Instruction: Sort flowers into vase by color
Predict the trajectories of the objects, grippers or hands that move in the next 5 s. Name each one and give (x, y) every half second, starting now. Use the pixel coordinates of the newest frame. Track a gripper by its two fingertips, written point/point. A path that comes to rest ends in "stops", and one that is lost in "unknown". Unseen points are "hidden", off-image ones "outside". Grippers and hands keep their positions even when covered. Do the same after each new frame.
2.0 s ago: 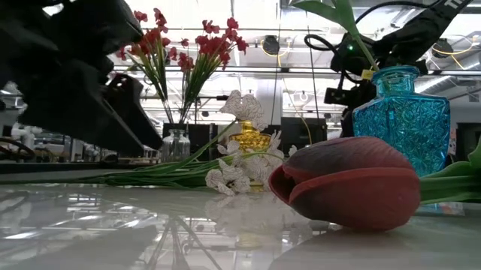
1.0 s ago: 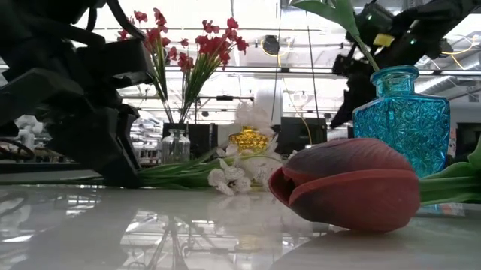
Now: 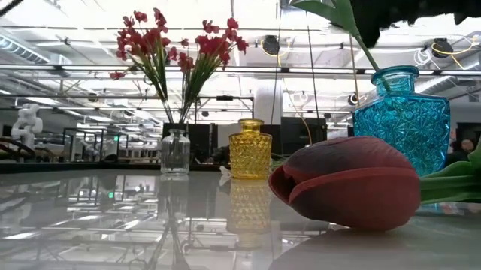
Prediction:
robot's right gripper: (328, 13)/(327, 22) outside outside outside outside outside outside outside outside outside outside

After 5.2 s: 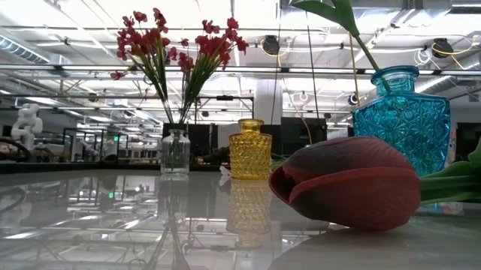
white flower bunch: hidden hidden hidden hidden (240, 11) (245, 18) (250, 23) (250, 26) (245, 27) (247, 27) (251, 29)
robot's left gripper: outside outside outside outside outside outside outside (248, 20)/(249, 20) (245, 31)/(246, 31) (255, 46)/(255, 45) (252, 43)/(252, 42)

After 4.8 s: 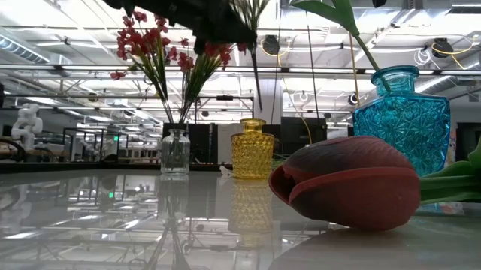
white flower bunch: (251, 28) (251, 31) (254, 41) (264, 58) (275, 75) (287, 74) stops
robot's left gripper: (253, 40)/(254, 39) (252, 46)/(252, 46) (252, 60)/(252, 60) (252, 70)/(255, 67) (243, 83)/(253, 77) (225, 77)/(234, 68) (217, 53)/(221, 35) (212, 42)/(214, 23) (210, 42)/(213, 24) (207, 38)/(210, 18) (207, 37)/(210, 18)
robot's right gripper: outside outside outside outside (333, 1)/(334, 9) (339, 33)/(341, 36) (359, 76)/(362, 77) (346, 121)/(348, 120) (334, 155)/(334, 152) (333, 173)/(333, 171) (333, 172)/(333, 172)

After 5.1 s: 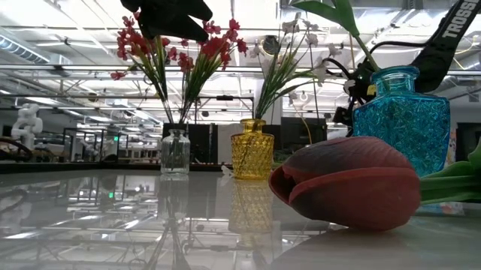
white flower bunch: (279, 165) (280, 163) (284, 157) (307, 110) (327, 15) hidden hidden hidden hidden hidden hidden
robot's left gripper: (207, 37)/(210, 18) (207, 37)/(210, 18) (207, 38)/(210, 18) (209, 35)/(212, 15) outside outside outside outside outside outside outside
robot's right gripper: (334, 173)/(334, 172) (334, 173)/(334, 172) (334, 161)/(334, 161) (340, 112)/(340, 112) (350, 30)/(350, 30) outside outside outside outside outside outside

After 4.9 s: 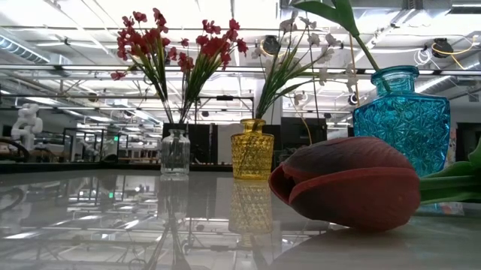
white flower bunch: hidden hidden hidden (228, 22) (227, 24) (225, 25) (230, 28) (231, 35) (232, 41) (232, 47) (231, 53)
robot's left gripper: outside outside outside outside outside outside (230, 23)/(231, 22) (236, 39)/(236, 38) (235, 48)/(235, 47) (237, 61)/(237, 60) (236, 65)/(237, 64)

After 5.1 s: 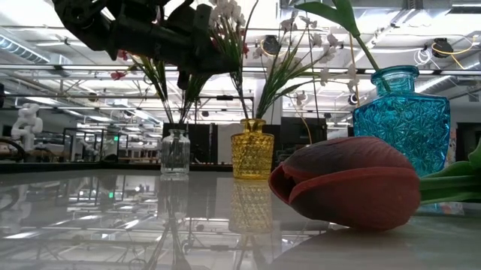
white flower bunch: (231, 54) (227, 60) (226, 62) stops
robot's left gripper: (236, 67)/(236, 66) (233, 74)/(237, 69) (230, 80)/(237, 71) (219, 94)/(230, 81) (191, 95)/(198, 78) (165, 86)/(165, 63) (157, 74)/(157, 49) (166, 79)/(170, 58) (168, 85)/(172, 66) stops
robot's right gripper: outside outside outside outside outside (362, 52)/(368, 58) (364, 130)/(370, 134) (356, 137)/(361, 140) (345, 156)/(351, 157) (341, 171)/(345, 170) (348, 180)/(352, 179)

